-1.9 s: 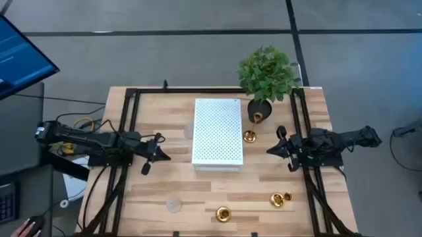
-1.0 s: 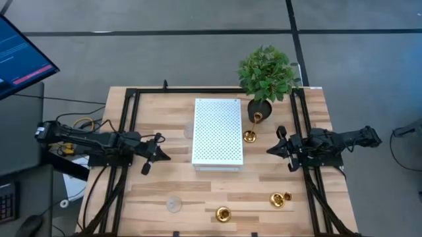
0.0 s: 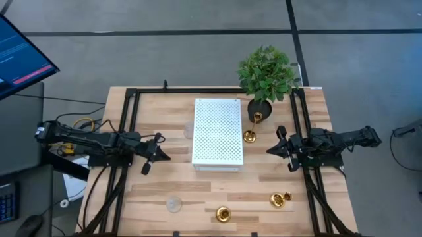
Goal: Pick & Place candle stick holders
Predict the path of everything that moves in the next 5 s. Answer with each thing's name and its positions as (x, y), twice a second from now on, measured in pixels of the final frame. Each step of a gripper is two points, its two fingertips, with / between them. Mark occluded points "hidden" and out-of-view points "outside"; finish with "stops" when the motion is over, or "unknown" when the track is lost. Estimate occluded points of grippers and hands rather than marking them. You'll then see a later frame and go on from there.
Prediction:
robot's left gripper: (171, 159)/(171, 160) (171, 159)/(171, 160) (171, 159)/(171, 160) (171, 159)/(171, 159) (171, 159)/(171, 159) (172, 158)/(172, 159) (172, 158)/(172, 158) (175, 142)/(175, 143) (174, 134)/(174, 134) stops
robot's right gripper: (267, 151)/(267, 151) (267, 151)/(267, 151) (267, 151)/(267, 151) (267, 151)/(267, 151) (267, 151)/(267, 151) (267, 151)/(267, 151) (267, 151)/(267, 151) (266, 140)/(266, 140) (266, 132)/(266, 132) (263, 128)/(263, 128) (258, 131)/(258, 131)

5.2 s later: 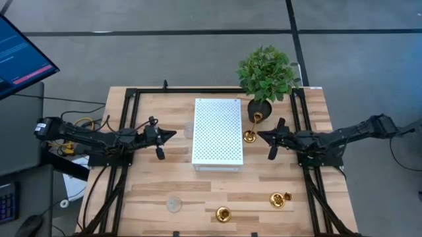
tall gold candlestick holder: (253, 128) (253, 128) (253, 128) (253, 129) (254, 129) (254, 130) (246, 129) (236, 128) (226, 125) (219, 109) (220, 99)
robot's right gripper: (257, 132)/(257, 132) (255, 135)/(257, 130) (252, 135)/(256, 129) (249, 134)/(252, 129) (246, 132)/(248, 130) (248, 131)/(249, 131) (256, 123)/(256, 123) (244, 125)/(244, 125) (220, 127)/(220, 127) (214, 110)/(214, 110) (215, 102)/(215, 102)

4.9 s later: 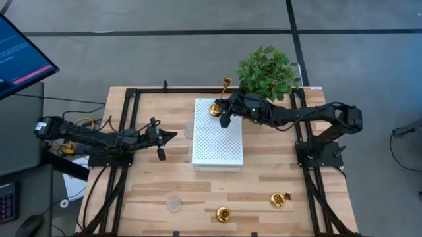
robot's right gripper: (215, 101)/(215, 101) (216, 105)/(216, 105) (215, 107)/(216, 105) (214, 112)/(217, 106) (219, 118)/(222, 110) (224, 121)/(225, 117) (220, 117)/(220, 117) stops

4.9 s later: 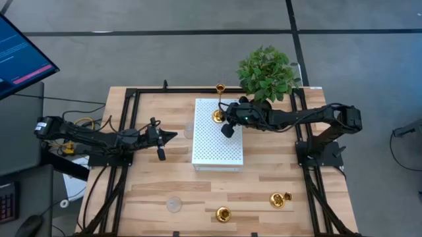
robot's left gripper: (177, 133)/(177, 133) (177, 133)/(177, 134) (181, 136)/(181, 136) (198, 130)/(198, 130) (208, 122)/(208, 122) (213, 115)/(213, 115) (215, 112)/(215, 112) (216, 114)/(216, 114) (205, 112)/(205, 112) (187, 126)/(187, 126) (187, 150)/(187, 150)
robot's right gripper: (221, 113)/(221, 113) (221, 113)/(221, 113) (227, 121)/(227, 121) (227, 129)/(227, 129) (241, 126)/(241, 126) (243, 126)/(243, 126) (243, 129)/(243, 129) stops

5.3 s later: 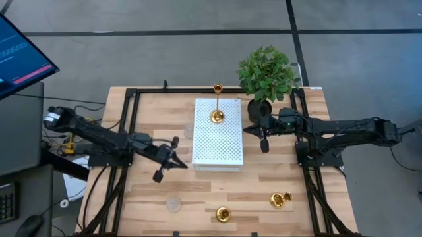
short gold candlestick holder: (224, 214) (224, 214) (224, 214) (224, 214) (224, 214) (224, 214) (224, 214) (224, 212) (226, 209) (231, 192) (220, 189)
robot's left gripper: (188, 167)/(188, 168) (203, 181)/(203, 181) (201, 200)/(201, 200) (216, 205)/(214, 208) (223, 202)/(218, 211) (227, 212)/(223, 219) (227, 214)/(224, 218) (226, 215)/(225, 216) (229, 207)/(228, 207) (233, 190)/(233, 191) (223, 185)/(223, 186)
robot's right gripper: (243, 130)/(243, 130) (243, 134)/(243, 134) (243, 147)/(243, 147) (243, 145)/(243, 145) stops

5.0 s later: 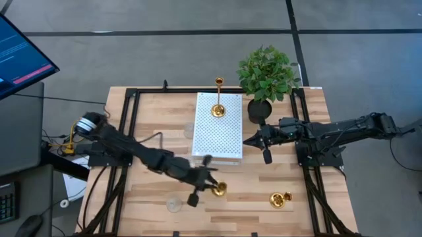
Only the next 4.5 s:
short gold candlestick holder: (220, 189) (210, 142) (203, 102) (203, 104) (204, 105) stops
robot's left gripper: (223, 185)/(223, 186) (210, 125)/(210, 126) (204, 97)/(204, 98) (204, 99)/(204, 99) (204, 100)/(204, 100) (203, 99)/(206, 102) (202, 98)/(205, 103) (191, 95)/(195, 101) (189, 114)/(190, 118) (193, 142)/(192, 142)
robot's right gripper: (243, 143)/(243, 143) (243, 141)/(243, 141) (243, 138)/(243, 138) (243, 138)/(243, 138) (243, 138)/(243, 138) (243, 139)/(243, 139) (244, 140)/(244, 140) (244, 140)/(244, 140) (248, 143)/(248, 143) (266, 143)/(266, 143)

